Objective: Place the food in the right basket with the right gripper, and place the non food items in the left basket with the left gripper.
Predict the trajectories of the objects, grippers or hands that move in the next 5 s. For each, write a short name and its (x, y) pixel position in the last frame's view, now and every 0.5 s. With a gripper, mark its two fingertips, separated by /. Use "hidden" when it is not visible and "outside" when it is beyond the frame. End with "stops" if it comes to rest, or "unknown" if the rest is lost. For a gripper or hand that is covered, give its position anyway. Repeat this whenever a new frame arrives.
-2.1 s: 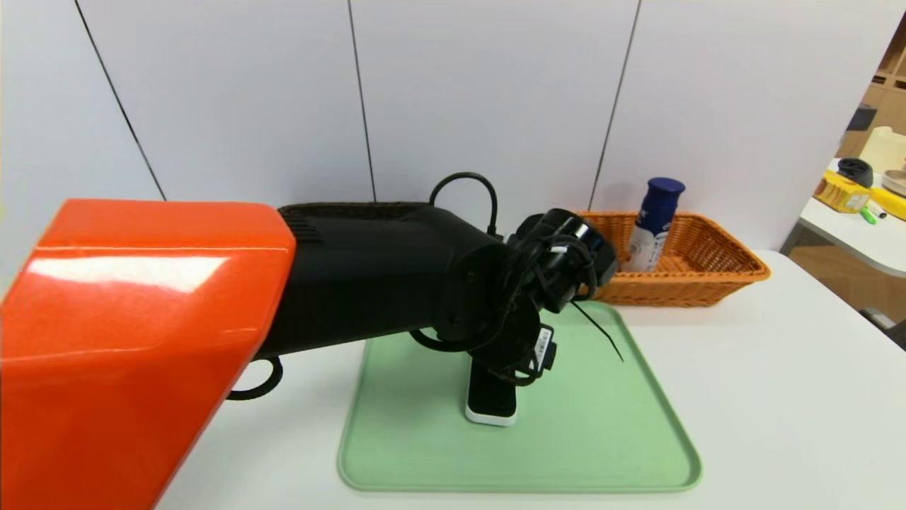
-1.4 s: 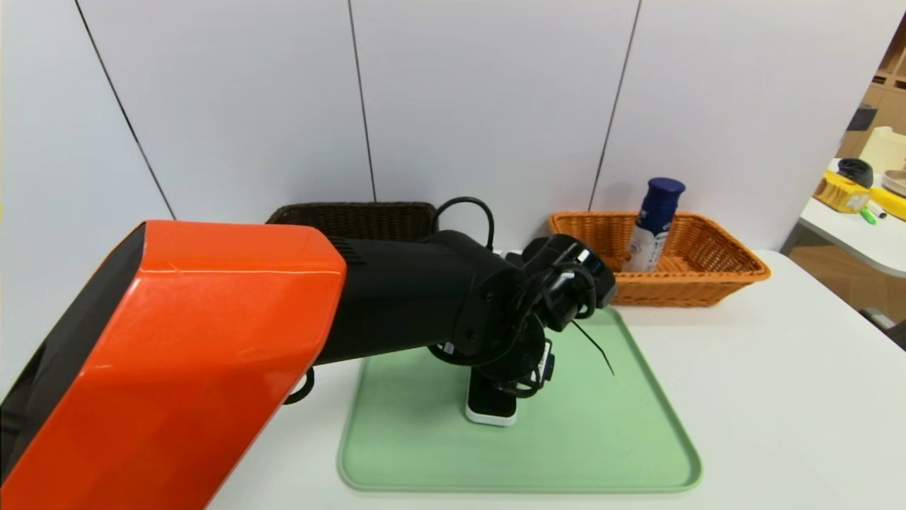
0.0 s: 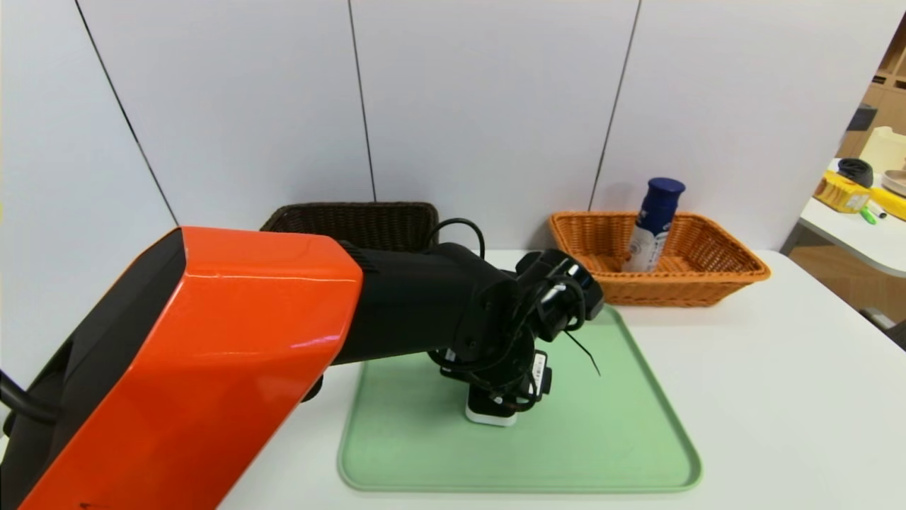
black and white eraser: (493, 387) (493, 387) (493, 387) (493, 387) (492, 385) (472, 360) (420, 296) (378, 238) (361, 207) (374, 219) (379, 225)
left gripper: (457, 374)/(528, 382) (457, 374)/(530, 381) (459, 375)/(531, 381) (466, 377)/(522, 381) (469, 376)/(516, 379) (450, 350)/(496, 356) (399, 284)/(443, 296) (362, 227)/(395, 249) (350, 198)/(371, 225) (363, 208)/(383, 234) (369, 214)/(388, 239)

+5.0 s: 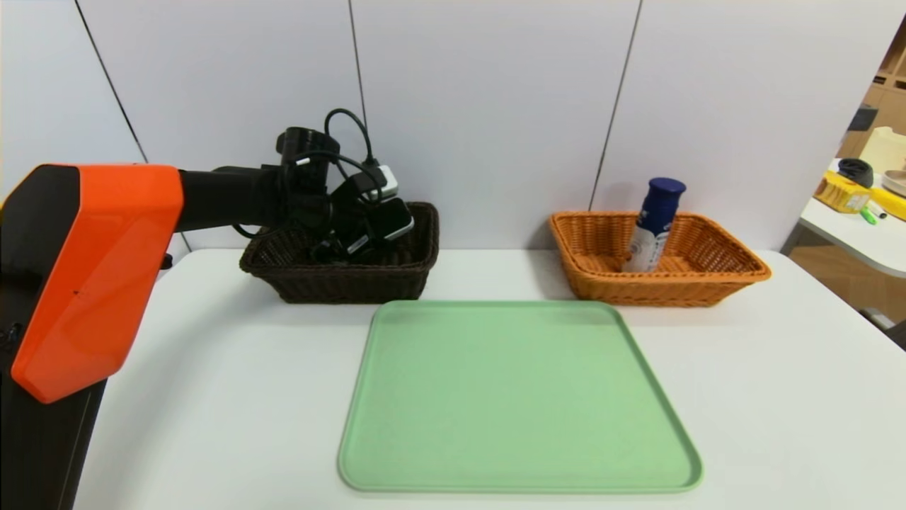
black and white eraser: (379, 225) (382, 247) (379, 254) stops
left gripper: (369, 214)/(388, 239) (361, 205)/(392, 246) (350, 208)/(378, 249) (302, 179)/(329, 220) (201, 185)/(259, 237) (100, 228)/(187, 284) (28, 307)/(86, 355) (0, 398)/(10, 439) (0, 432)/(18, 470) outside outside

